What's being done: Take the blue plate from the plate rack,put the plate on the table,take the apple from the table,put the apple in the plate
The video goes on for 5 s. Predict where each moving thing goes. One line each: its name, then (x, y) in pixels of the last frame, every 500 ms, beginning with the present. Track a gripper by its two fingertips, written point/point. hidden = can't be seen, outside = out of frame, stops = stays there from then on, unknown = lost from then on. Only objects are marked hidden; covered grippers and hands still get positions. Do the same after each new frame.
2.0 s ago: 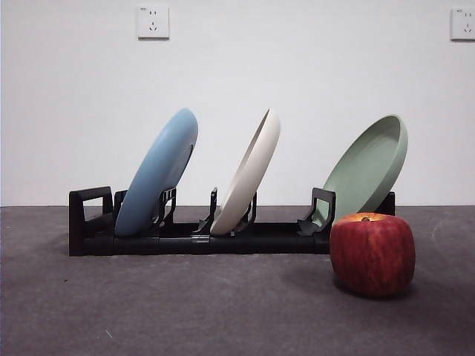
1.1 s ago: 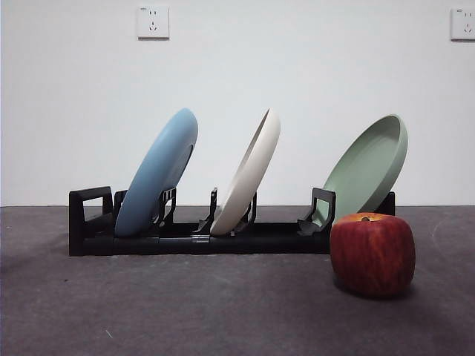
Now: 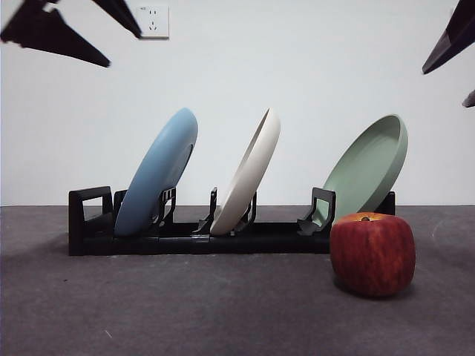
blue plate: (157, 172) (157, 171) (164, 136) (134, 3) (120, 23) (173, 204) (181, 283) stops
red apple: (373, 254) (373, 254) (373, 254) (373, 254) (373, 254) (373, 254) (373, 254) (373, 254) (376, 254) (338, 217) (208, 112)
left gripper: (109, 65)/(141, 37) (165, 135)/(199, 121) (189, 92)/(198, 96) outside outside (243, 194)/(239, 205) (250, 291)/(244, 311) outside outside outside outside
right gripper: (424, 73)/(464, 105) (424, 73)/(464, 106) (424, 74)/(464, 106) (425, 74)/(465, 107) (423, 74)/(463, 107) (426, 76)/(466, 108) (418, 82)/(464, 116) (376, 96)/(448, 139) (334, 210)/(405, 207) (297, 248)/(365, 237) (155, 132)/(226, 145)

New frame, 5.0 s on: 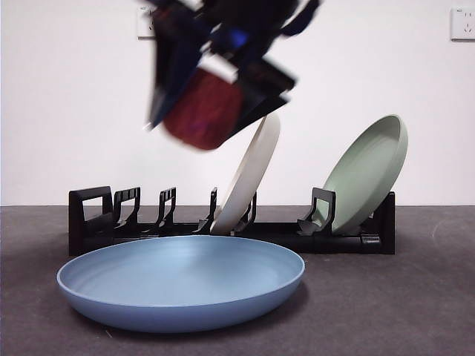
red apple: (203, 108) (193, 246) (193, 246) (183, 248) stops
right gripper: (149, 128)/(220, 141) (149, 280)/(218, 264) (150, 275)/(221, 261) (163, 146)/(244, 158) outside outside (323, 84)/(327, 90) (332, 116)/(336, 124) stops

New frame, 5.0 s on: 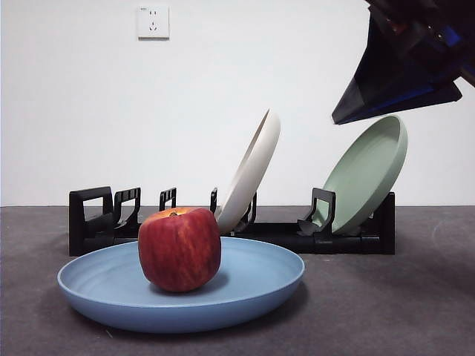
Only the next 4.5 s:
right gripper: (332, 116)/(337, 124) (338, 114)/(343, 122) (387, 92)/(392, 99) outside outside outside outside outside outside outside

